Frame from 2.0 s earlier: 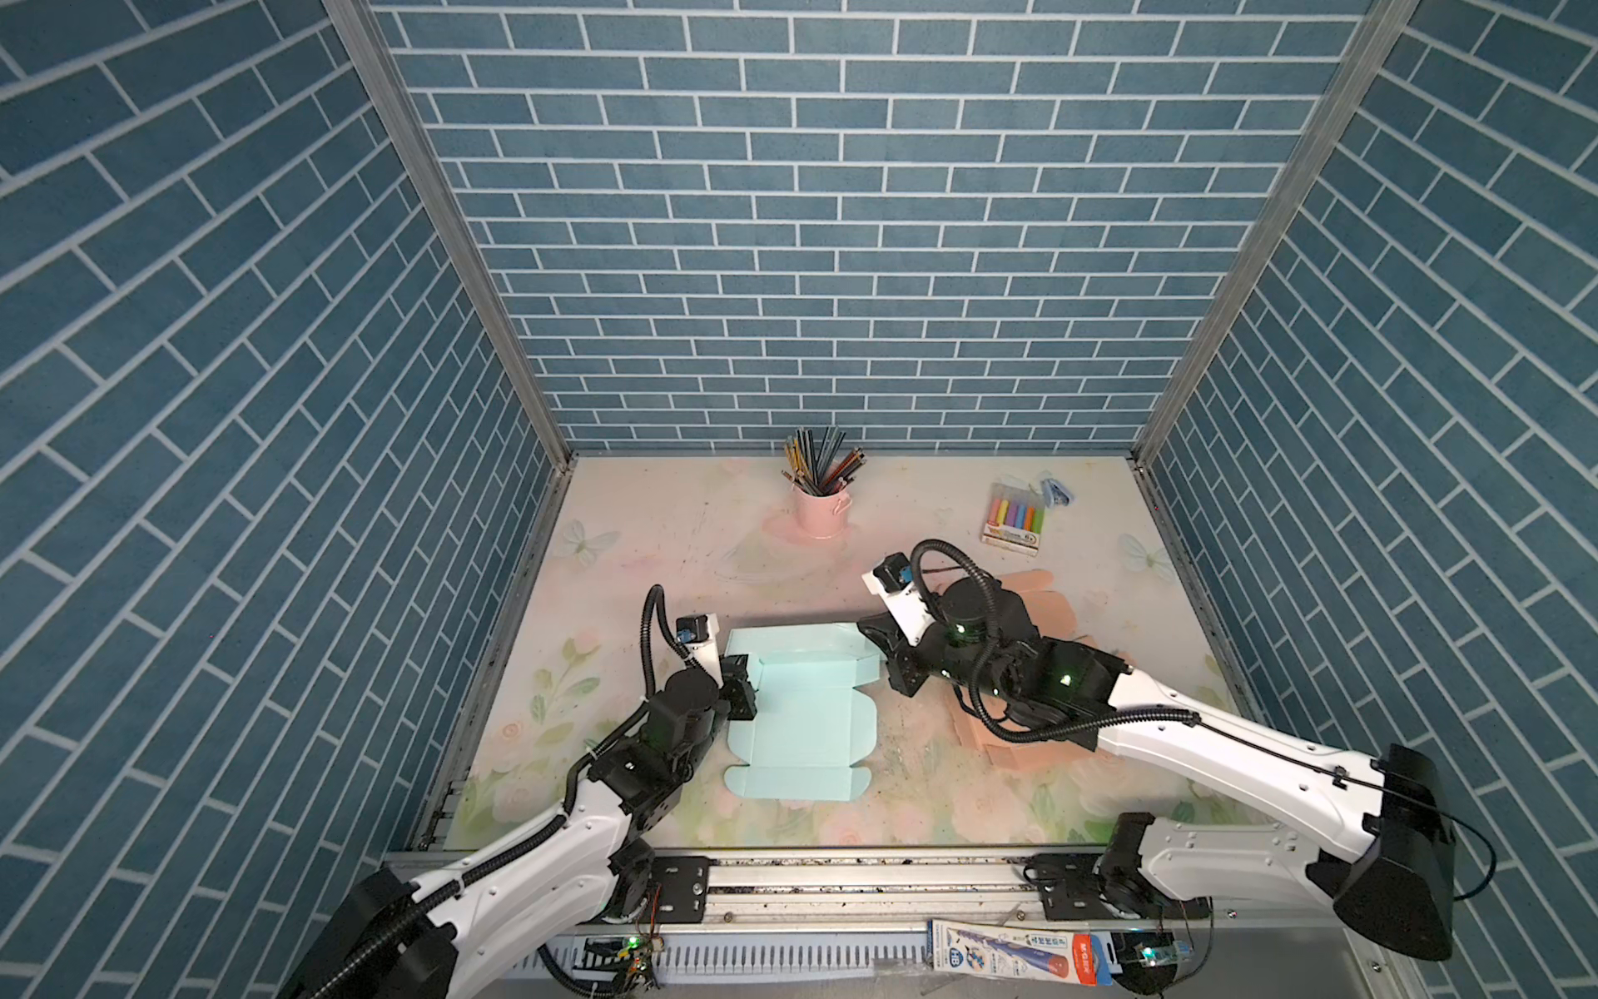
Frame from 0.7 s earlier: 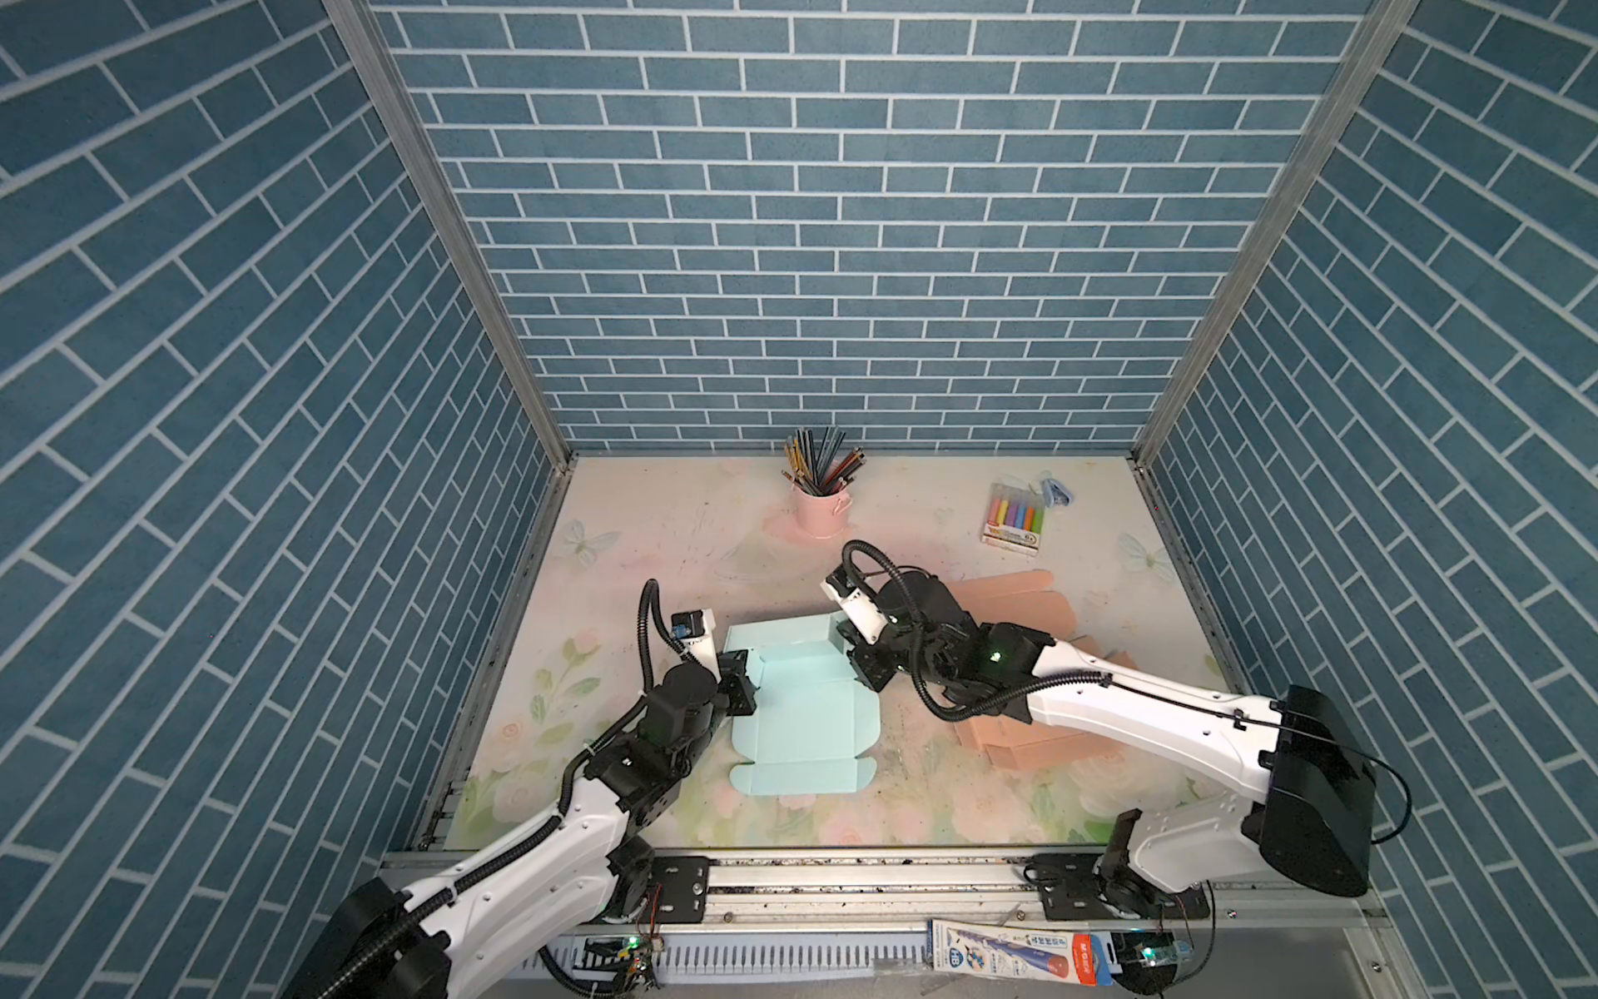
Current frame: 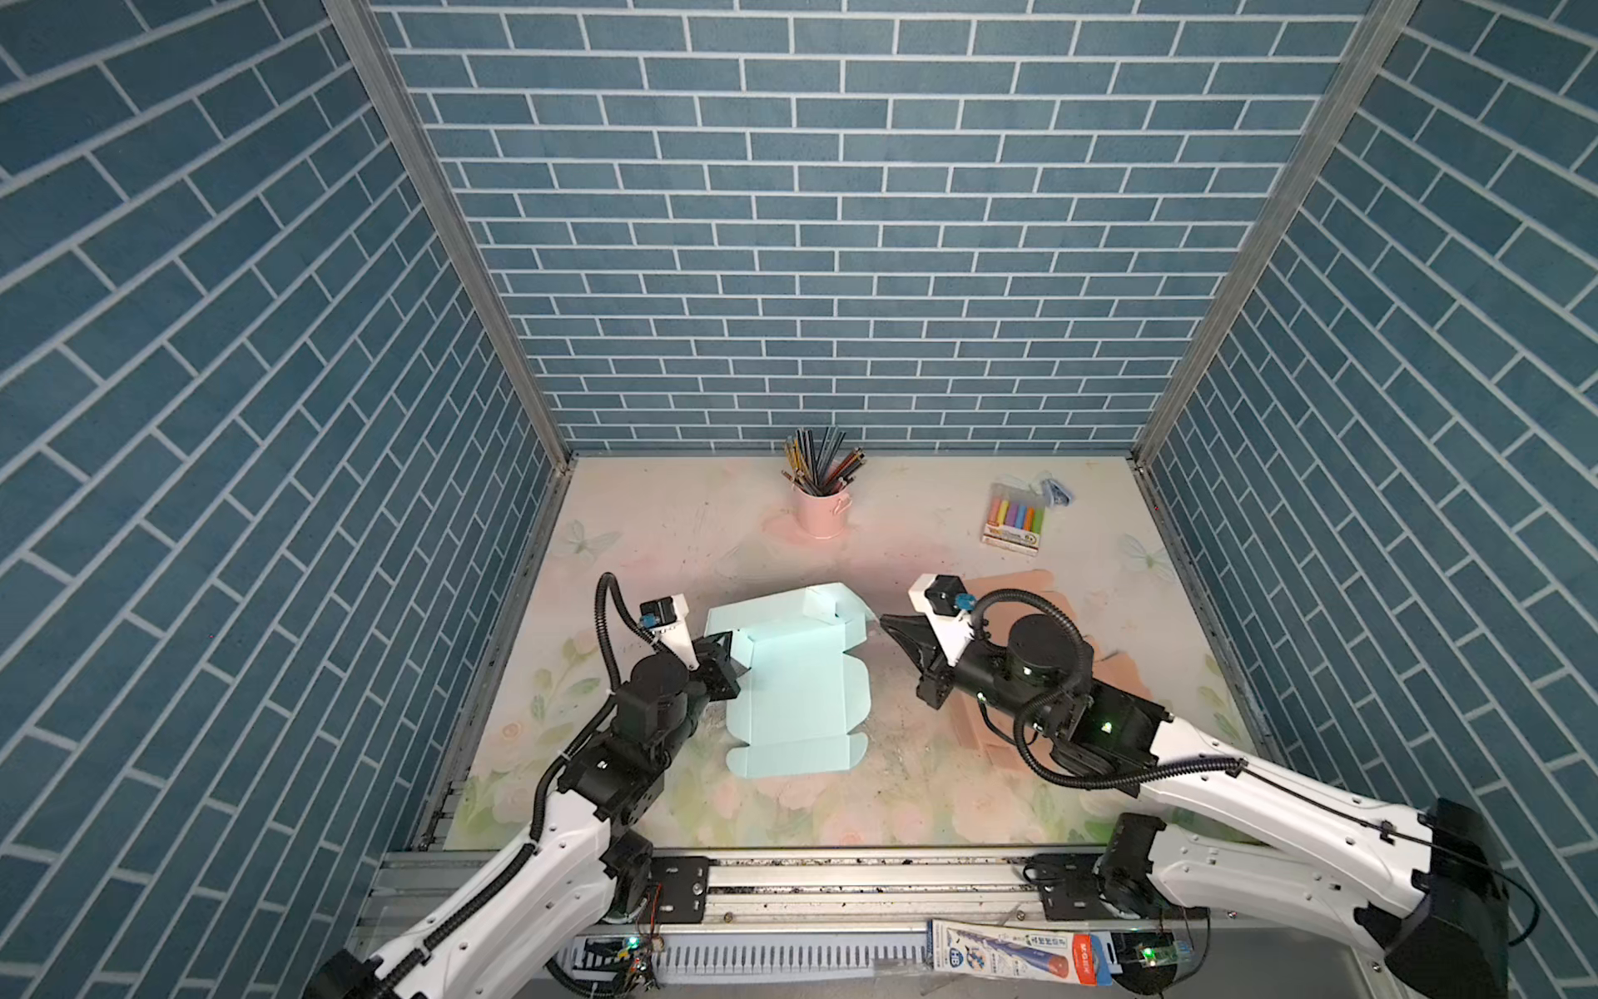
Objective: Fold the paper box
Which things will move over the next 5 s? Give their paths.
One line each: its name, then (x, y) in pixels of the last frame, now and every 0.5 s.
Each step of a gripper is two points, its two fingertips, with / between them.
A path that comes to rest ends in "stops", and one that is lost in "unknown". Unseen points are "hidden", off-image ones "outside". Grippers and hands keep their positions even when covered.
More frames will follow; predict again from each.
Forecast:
robot's right gripper: (883, 620)/(884, 619) (895, 636)/(896, 635) (872, 632)/(873, 631) (852, 631)/(852, 630) (850, 632)/(851, 632) (861, 640)/(874, 613) (900, 624)/(925, 584) (895, 623)/(910, 593) (866, 648)/(874, 628) (846, 650)/(854, 633) (829, 651)/(841, 633)

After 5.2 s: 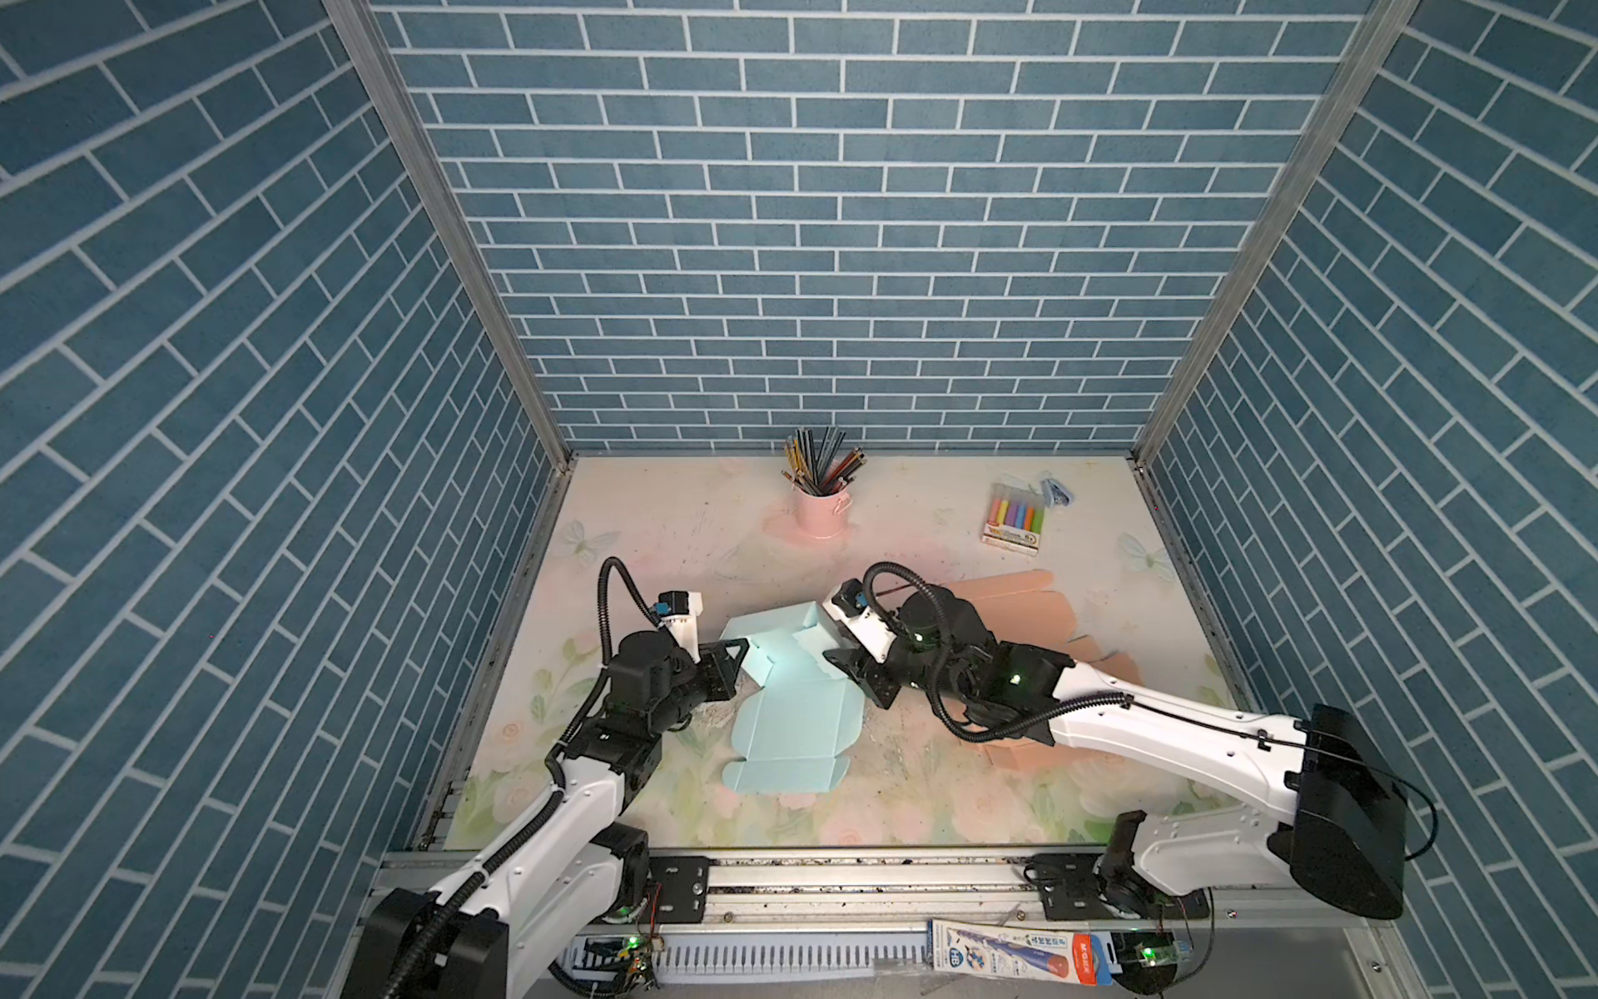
robot's right gripper: (826, 654)/(840, 633) (819, 647)/(838, 625) (818, 649)/(833, 631) (807, 647)/(824, 627) (798, 638)/(816, 621) (806, 625)/(820, 613) (823, 610)/(829, 605) (825, 596)/(828, 593) (821, 594)/(826, 590) (819, 595)/(821, 593) (813, 629)/(833, 611)

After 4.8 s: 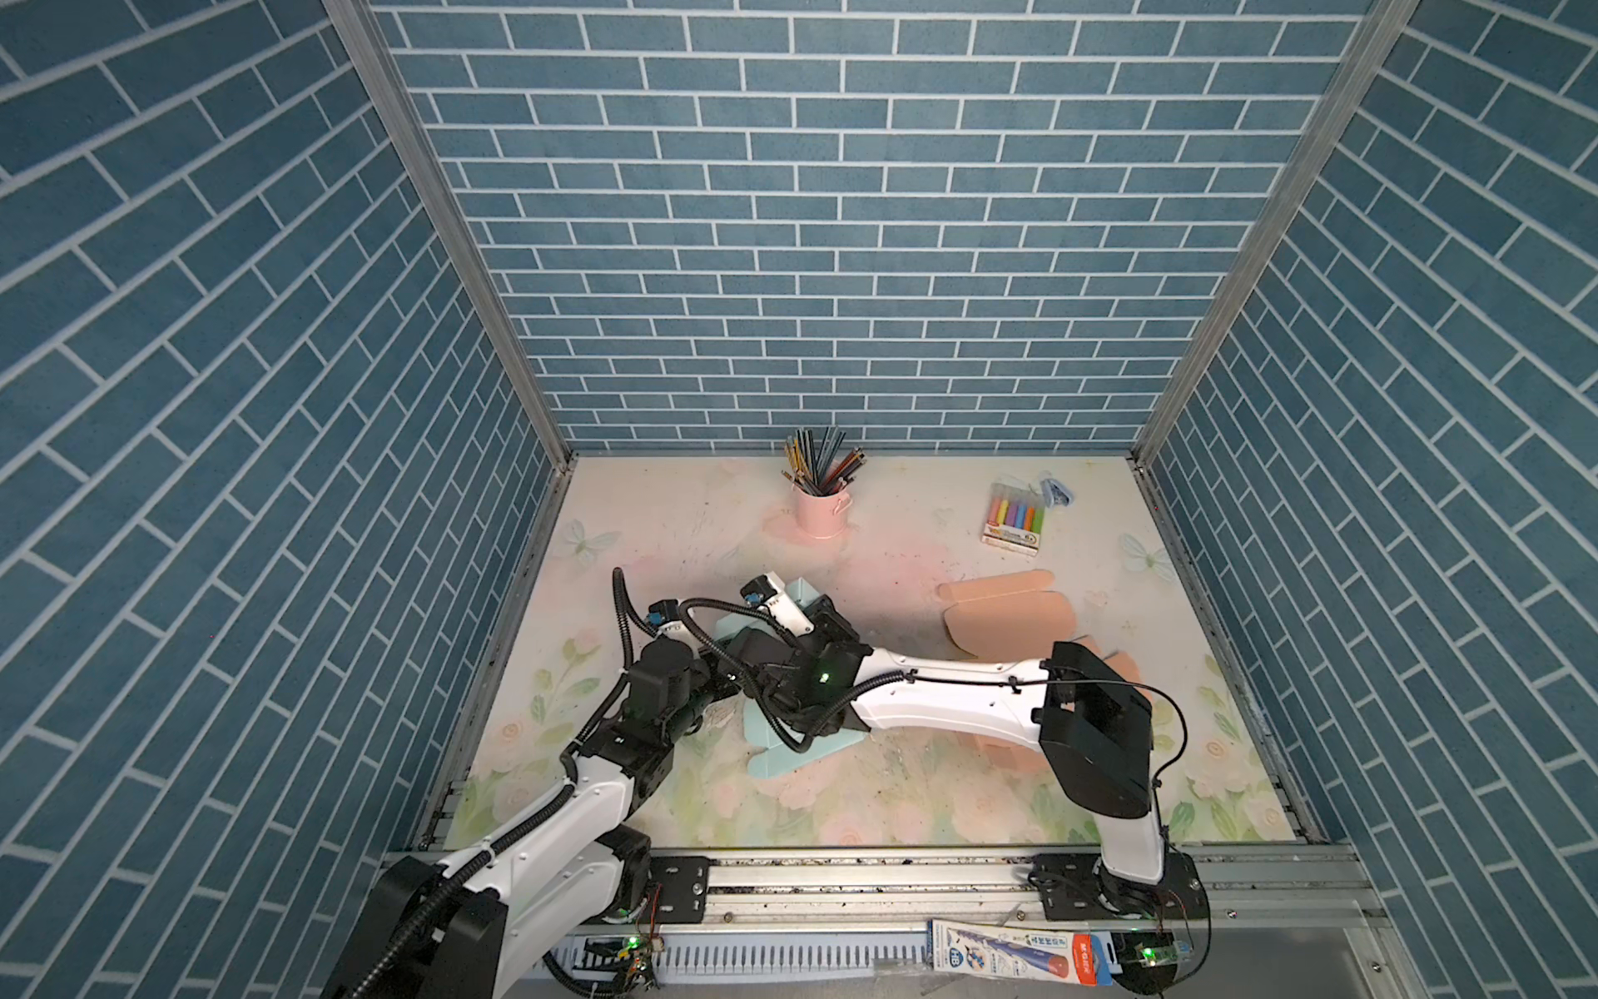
light blue paper box: (799, 679) (800, 692) (808, 715) (814, 738) (810, 739) (805, 739) (802, 738) (807, 723) (813, 705) (824, 692) (826, 684)
robot's left gripper: (735, 644)/(738, 643) (738, 644)/(741, 643) (762, 647)/(766, 648) (782, 662)/(786, 663) (777, 664)/(781, 666) (777, 662)/(781, 663) (770, 662)/(781, 666) (767, 665)/(781, 670) (758, 673)/(777, 677) (755, 669)/(779, 672) (724, 676)/(774, 674)
robot's right gripper: (816, 605)/(824, 599) (802, 640)/(838, 612) (831, 589)/(872, 571) (797, 652)/(823, 640) (795, 673)/(814, 665) (795, 670)/(820, 661) (794, 683)/(826, 665) (808, 684)/(845, 662) (828, 672)/(858, 656) (853, 662)/(881, 652) (864, 659)/(890, 653)

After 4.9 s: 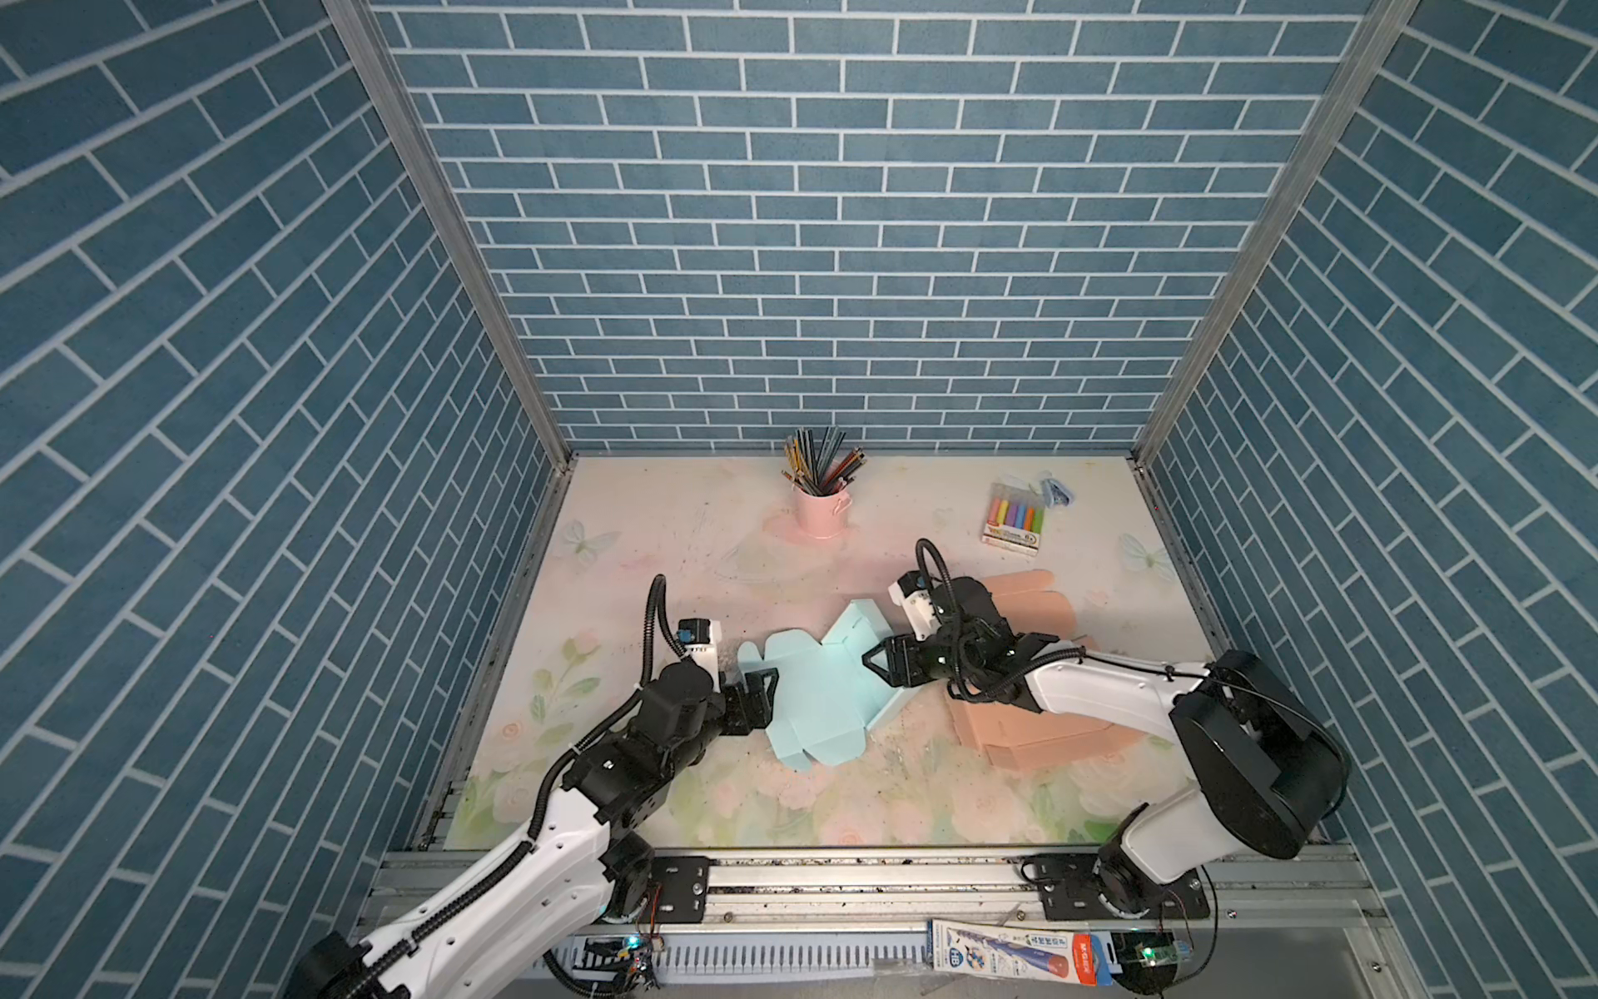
robot's left gripper: (726, 675)/(775, 674) (740, 692)/(782, 687) (762, 691)/(783, 686) (763, 691)/(775, 685) (765, 686)/(771, 683) (765, 685)/(767, 683) (763, 674)/(764, 674) (777, 635)/(778, 635) (803, 631)/(805, 632) stops
robot's right gripper: (864, 659)/(890, 653) (863, 657)/(888, 651) (864, 658)/(889, 652) (863, 657)/(889, 651) (861, 657)/(891, 650) (862, 656)/(899, 646) (878, 661)/(914, 639) (893, 622)/(935, 590) (864, 626)/(890, 568) (844, 631)/(851, 584) (850, 628)/(852, 611)

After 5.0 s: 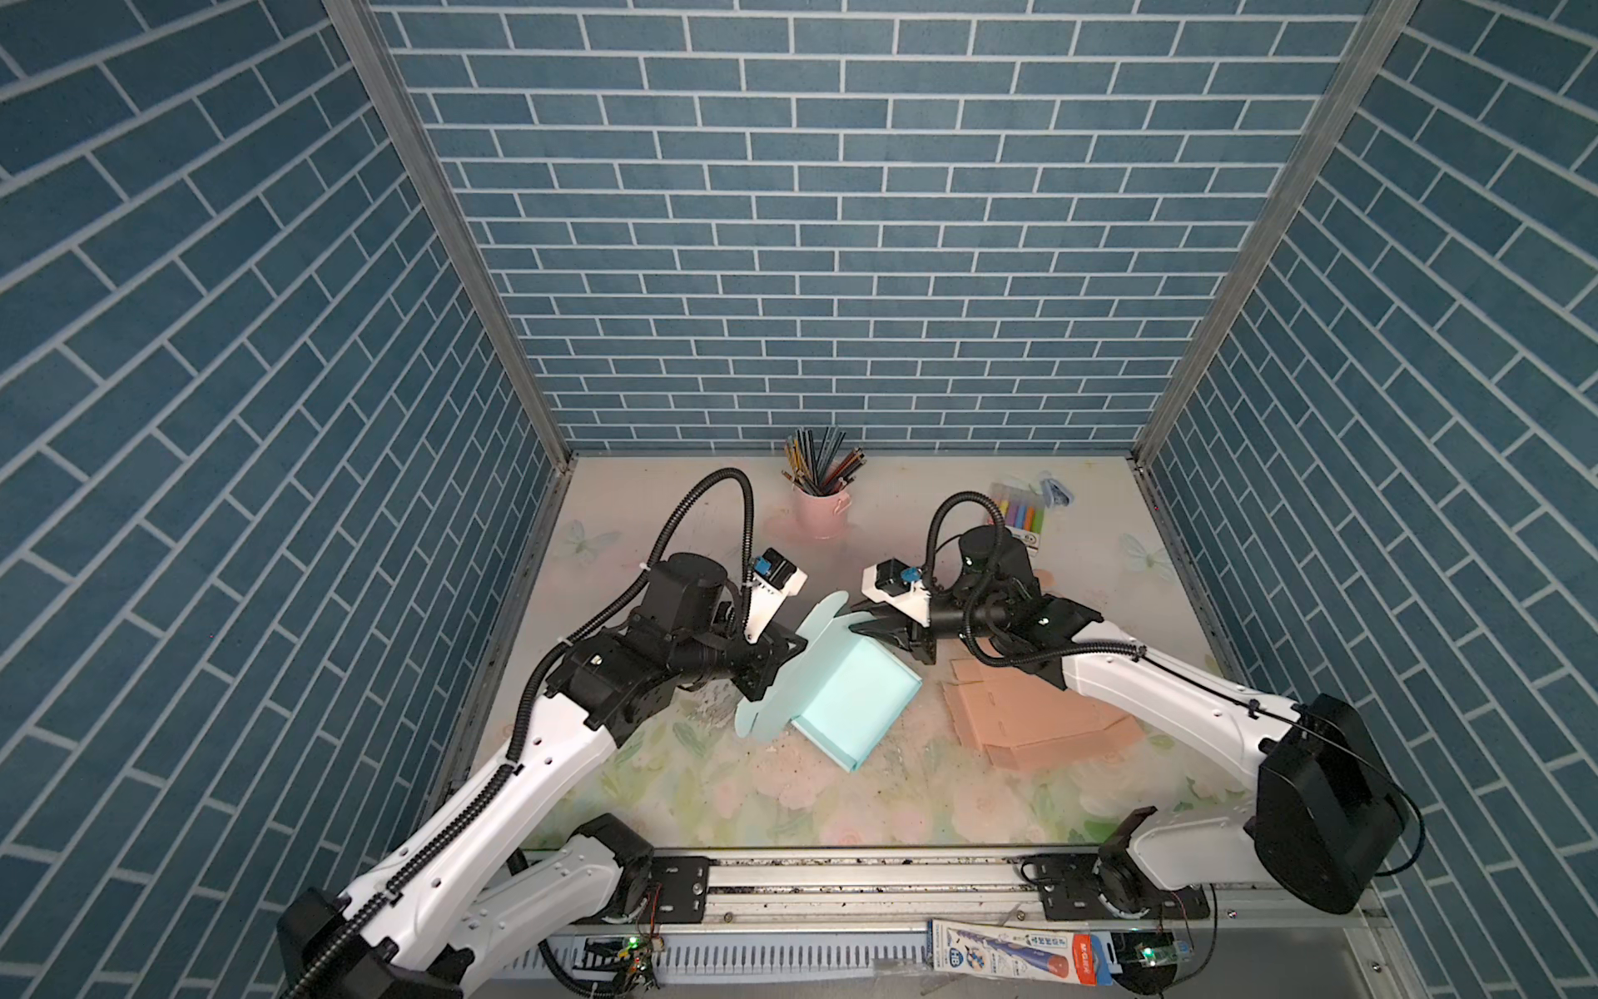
robot's left gripper: (804, 643)/(805, 644) (789, 630)/(805, 643) (751, 629)/(800, 650) (737, 653)/(783, 658) (741, 655)/(784, 663) (752, 646)/(783, 653) (761, 647)/(774, 650) stops
robot's right gripper: (850, 628)/(852, 612) (852, 625)/(853, 623) (858, 629)/(859, 628) (872, 622)/(873, 621) (875, 623)/(875, 621) stops

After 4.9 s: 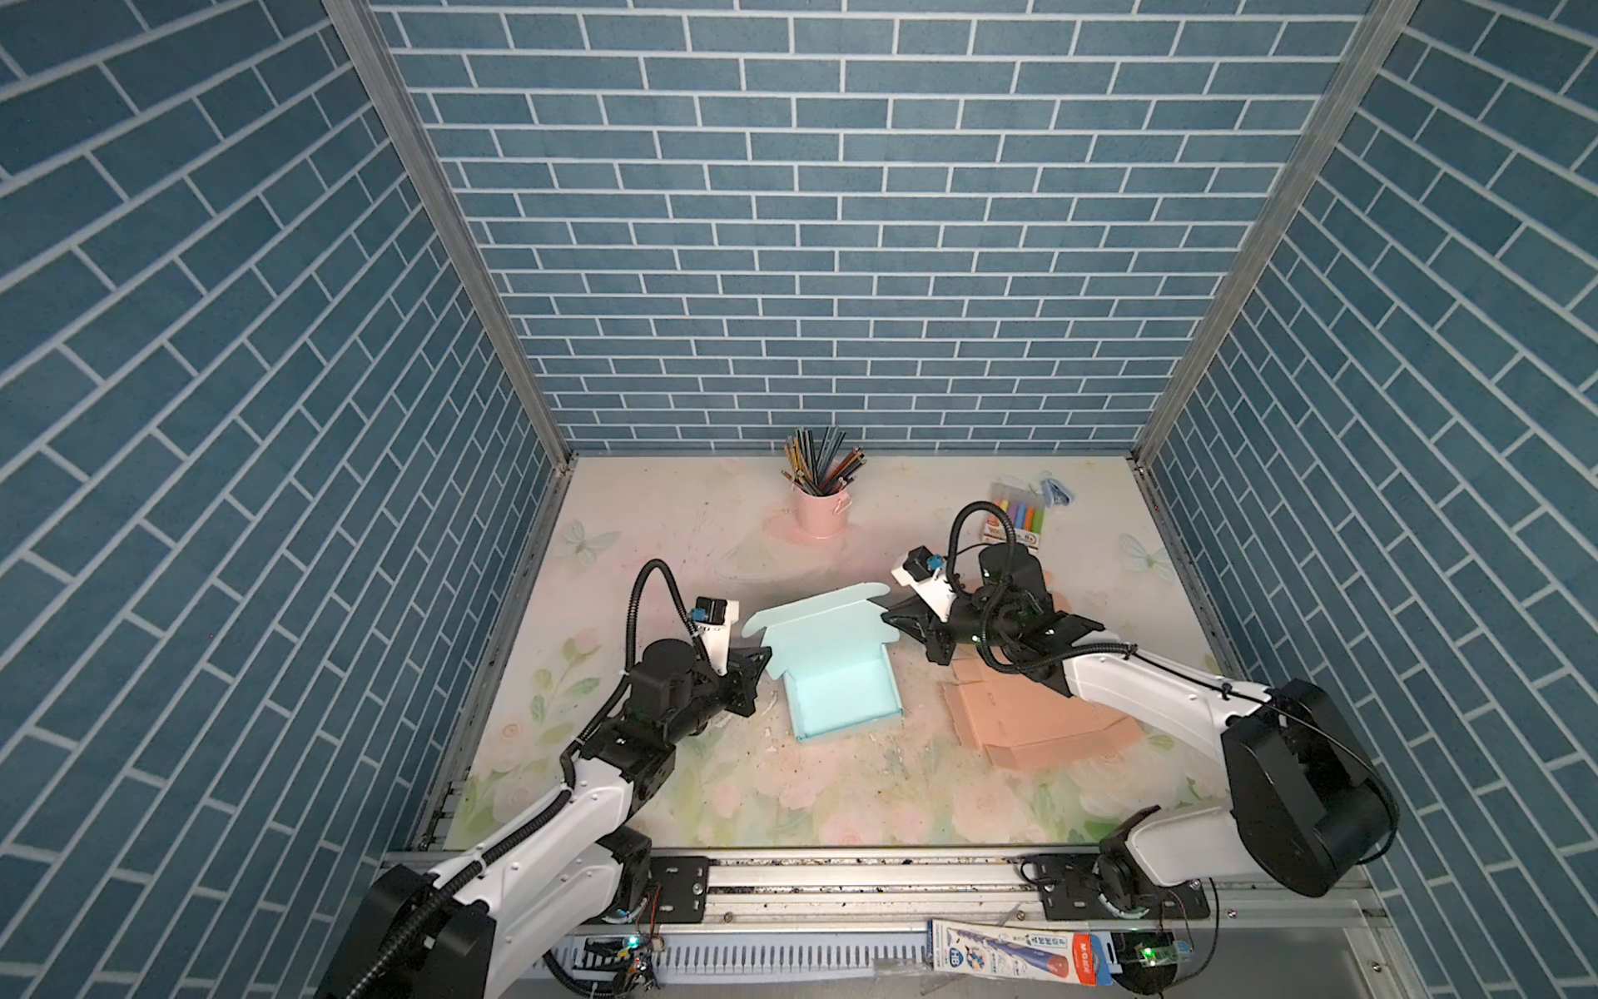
light blue paper box: (829, 659) (829, 659) (826, 655) (815, 639) (812, 631) (816, 636) (823, 646) (830, 659) (834, 669) stops
robot's left gripper: (769, 651)/(770, 651) (770, 652)/(771, 652) (768, 651)/(769, 651) (755, 622)/(756, 622) (762, 612)/(763, 612) (767, 617)/(768, 617) (776, 631)/(777, 631) (781, 643)/(782, 644) (784, 650)/(786, 651) (785, 657)/(787, 657) (787, 665)/(794, 667)
robot's right gripper: (883, 617)/(884, 614) (884, 615)/(885, 612) (879, 617)/(880, 616) (854, 603)/(857, 600) (854, 603)/(858, 599) (856, 620)/(861, 616) (865, 631)/(870, 627) (871, 647)/(881, 639) (885, 665)/(904, 650) (872, 575)/(899, 559) (846, 630)/(866, 616)

